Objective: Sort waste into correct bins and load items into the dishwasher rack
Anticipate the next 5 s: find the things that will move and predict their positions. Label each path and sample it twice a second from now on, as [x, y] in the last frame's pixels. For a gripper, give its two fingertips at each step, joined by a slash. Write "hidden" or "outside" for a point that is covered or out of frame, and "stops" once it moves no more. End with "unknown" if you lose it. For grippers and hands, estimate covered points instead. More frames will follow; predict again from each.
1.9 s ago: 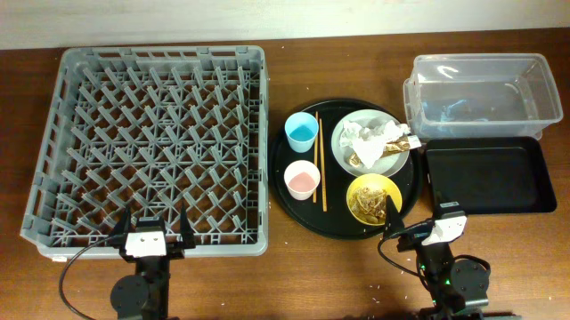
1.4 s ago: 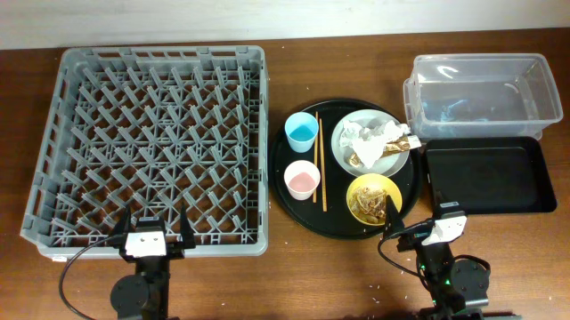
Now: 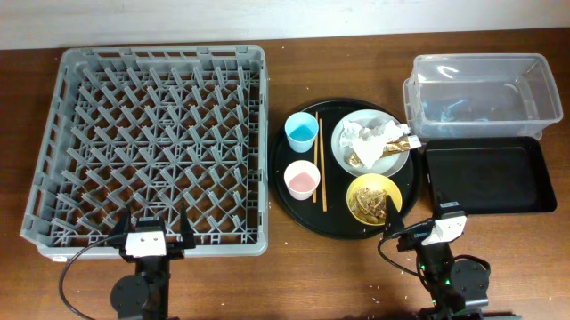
crumpled white napkin: [371, 140] [371, 140] [371, 140] [371, 140] [371, 140] [371, 140] [371, 140] [371, 140] [371, 140] [366, 140] [431, 109]
gold wrapper: [385, 150] [385, 150] [385, 150] [385, 150] [385, 150] [385, 150] [385, 150] [385, 150] [384, 151] [379, 152] [446, 123]
robot's left gripper: [131, 207]/[181, 203] [131, 207]/[181, 203] [131, 207]/[181, 203] [131, 207]/[181, 203] [131, 207]/[181, 203] [129, 204]/[180, 201] [116, 194]/[173, 191] [96, 135]/[157, 136] [129, 122]/[177, 122] [142, 134]/[185, 133] [142, 134]/[185, 133]
robot's right gripper: [389, 197]/[433, 190] [389, 197]/[433, 190] [389, 197]/[433, 190] [389, 197]/[433, 190] [389, 197]/[433, 190] [389, 197]/[433, 190] [407, 184]/[460, 175] [397, 126]/[450, 113] [368, 112]/[403, 132] [370, 140]/[380, 149] [469, 72]/[469, 72]

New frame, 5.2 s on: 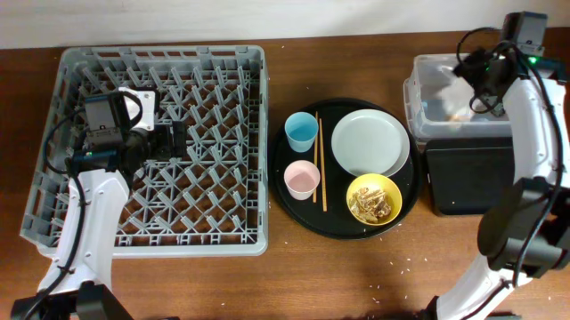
gold wrapper: [472, 111] hidden [485, 116] [485, 116] [485, 116] [485, 116] hidden hidden hidden hidden [485, 116]
yellow bowl: [374, 199] [374, 199] [374, 199] [379, 189] [402, 165] [469, 143] [442, 149] [415, 154] [388, 160] [385, 174] [381, 188]
brown food scraps: [370, 204] [370, 204] [370, 204] [376, 194] [402, 174] [473, 173] [474, 176] [475, 179] stops
robot's left gripper: [142, 134]/[185, 133] [142, 133]/[185, 133] [142, 133]/[185, 133] [142, 133]/[185, 133] [142, 133]/[185, 133] [142, 133]/[185, 133] [142, 133]/[185, 133] [142, 133]/[185, 133] [142, 133]/[185, 133] [142, 133]/[185, 133] [164, 128]/[200, 119]
robot's right gripper: [461, 70]/[491, 99] [348, 153]/[381, 155] [341, 201]/[355, 199] [345, 203]/[347, 203] [399, 151]/[399, 151] [474, 134]/[475, 134] [523, 140]/[523, 140] [513, 148]/[513, 149] [388, 158]/[388, 158] [366, 192]/[369, 192] [308, 157]/[325, 159]

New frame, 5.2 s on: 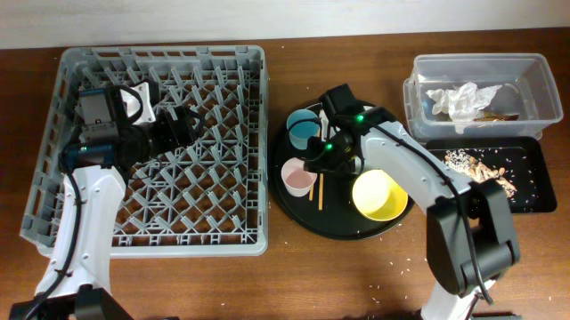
pink cup: [299, 176] [264, 136] [236, 110] [234, 112] [232, 109] [232, 94] [236, 97] [248, 97] [246, 99] [243, 100] [228, 117]
robot's left gripper: [172, 133]/[203, 120] [213, 116]/[227, 110] [246, 115]/[246, 116] [244, 105]/[245, 108] [243, 101]/[245, 105] [248, 102]/[248, 107] [250, 108]/[248, 111] [250, 108]/[248, 113] [250, 108]/[248, 112] [246, 98]/[246, 107] [221, 116]/[233, 105]
robot's right gripper: [304, 168]/[317, 170] [303, 99]/[303, 99] [245, 111]/[246, 111] [245, 119]/[245, 119] [243, 110]/[243, 110] [248, 93]/[248, 93] [249, 100]/[249, 100] [262, 98]/[262, 98] [258, 109]/[258, 109] [277, 97]/[279, 94] [332, 116]/[362, 123]

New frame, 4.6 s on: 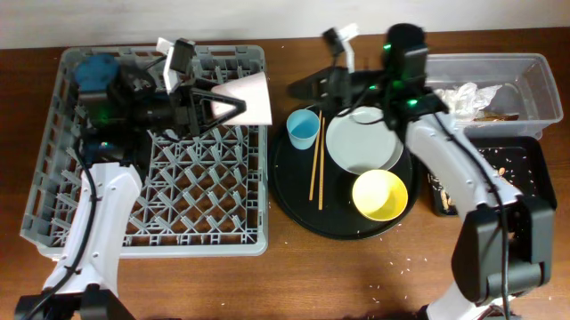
pink cup: [243, 100] [226, 120] [229, 165] [235, 191] [237, 193] stops
blue cup: [303, 129] [303, 129] [303, 129] [303, 129] [303, 129] [304, 129] [305, 129] [299, 115] [277, 105] [260, 99] [252, 100]
robot's left gripper: [243, 96]/[242, 105] [215, 125]/[231, 113] [210, 166]/[241, 171] [219, 183]/[247, 190] [216, 184]/[258, 195] [198, 112]/[245, 110] [192, 112]/[236, 107] [221, 106]/[256, 98] [254, 114]/[263, 101] [244, 109]/[250, 92] [245, 107]/[249, 93]
robot's right gripper: [293, 90]/[295, 90] [341, 116]/[375, 121] [356, 118]/[394, 117] [356, 119]/[394, 118] [350, 119]/[389, 118] [307, 113]/[330, 119] [317, 128]/[323, 130] [320, 92]/[320, 92] [299, 90]/[299, 90] [269, 94]/[269, 94] [244, 104]/[244, 104]

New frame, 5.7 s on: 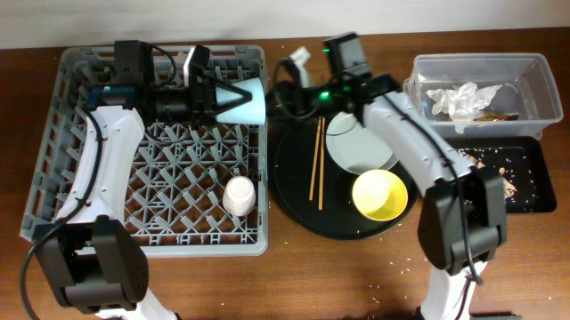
yellow bowl: [379, 195] [379, 195] [379, 195] [379, 195] [379, 195] [379, 195] [379, 195] [379, 195] [380, 196] [374, 186] [303, 103]
blue cup: [241, 102] [241, 121] [240, 141] [240, 152] [240, 152] hidden [240, 152] stops
robot's left gripper: [245, 107]/[249, 97] [221, 127]/[247, 125] [217, 147]/[251, 151] [240, 108]/[278, 114] [292, 145]/[320, 155] [292, 136]/[319, 145] [295, 142]/[321, 152] [338, 159]/[363, 169] [355, 178]/[377, 190] [361, 190]/[361, 190] [254, 69]/[254, 69]
robot's right gripper: [259, 109]/[273, 118] [345, 102]/[370, 107] [354, 108]/[383, 113] [356, 110]/[386, 114] [360, 113]/[391, 117] [360, 113]/[391, 117] [361, 114]/[392, 118] [371, 105]/[402, 110] [452, 75]/[479, 93] [450, 81]/[478, 99] [448, 80]/[481, 101]

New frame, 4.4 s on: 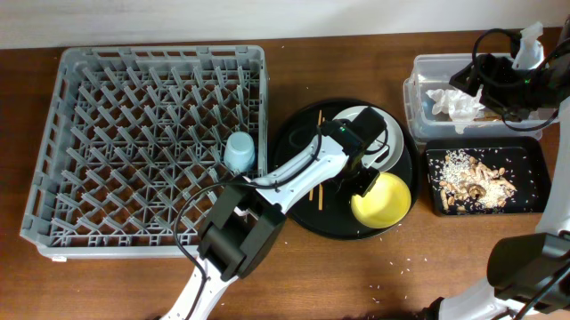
yellow bowl: [381, 200] [327, 123] [229, 48] [219, 68] [228, 65] [226, 65] [234, 75] [237, 92] stops
robot's left gripper: [362, 189]/[364, 191] [296, 99]/[296, 99] [204, 52]/[204, 52] [210, 62]/[210, 62] [211, 54]/[211, 54] [213, 61]/[213, 61] [225, 67]/[236, 75] [256, 78]/[282, 93] [323, 124]/[344, 129] [330, 135]/[346, 137] [330, 140]/[345, 141]

